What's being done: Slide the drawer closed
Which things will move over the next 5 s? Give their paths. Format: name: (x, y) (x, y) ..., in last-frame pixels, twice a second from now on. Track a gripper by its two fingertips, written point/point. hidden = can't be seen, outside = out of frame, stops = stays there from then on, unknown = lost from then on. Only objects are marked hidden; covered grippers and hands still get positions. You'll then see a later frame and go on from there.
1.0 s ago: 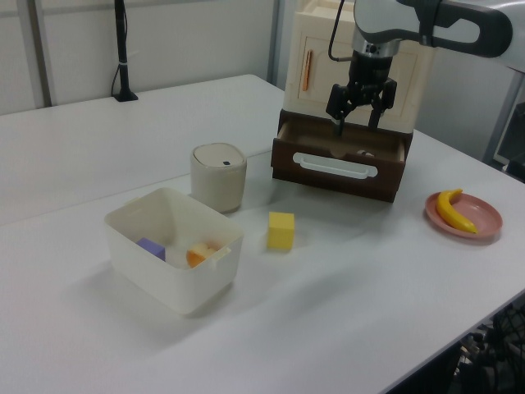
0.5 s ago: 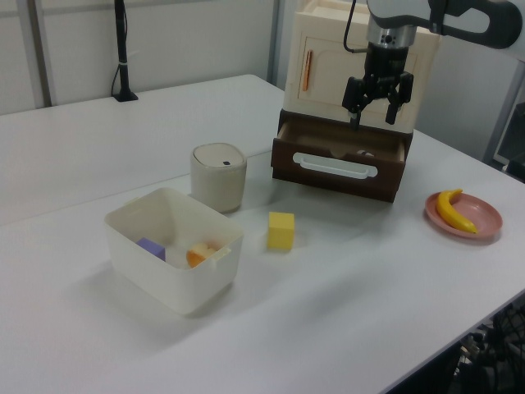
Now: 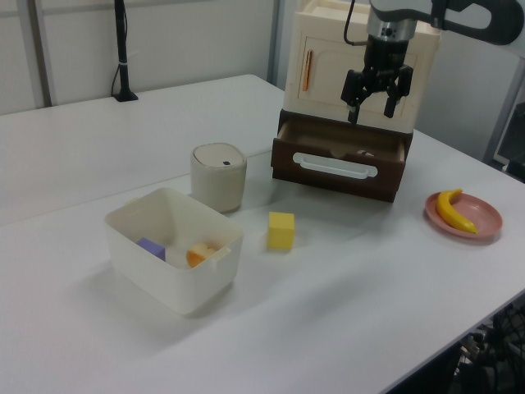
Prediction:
brown drawer with white handle: (340, 154) (340, 154) (340, 154) (341, 154) (341, 153) (342, 148) (343, 143) stops
gripper: (387, 117)/(354, 123) (367, 134)/(357, 137) (343, 155)/(343, 155) (326, 183)/(326, 183) (336, 179)/(336, 179) (342, 169)/(342, 169) (348, 154)/(348, 154) (355, 153)/(355, 153) (356, 149)/(355, 149) (355, 132)/(355, 132) (338, 141)/(337, 141)

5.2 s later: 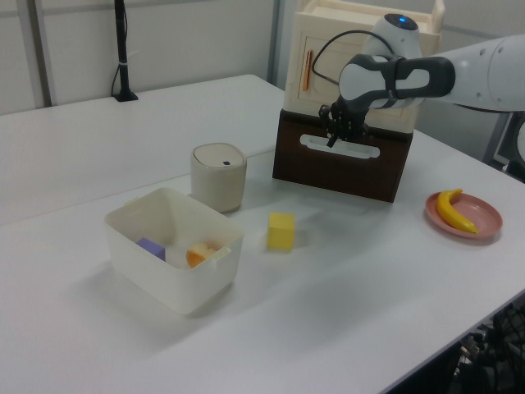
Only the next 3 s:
gripper: (331, 145)/(330, 145) (331, 165)/(331, 165) (350, 157)/(350, 156) (350, 156)/(350, 156) (319, 158)/(311, 158) (357, 139)/(329, 151) (382, 118)/(353, 124)

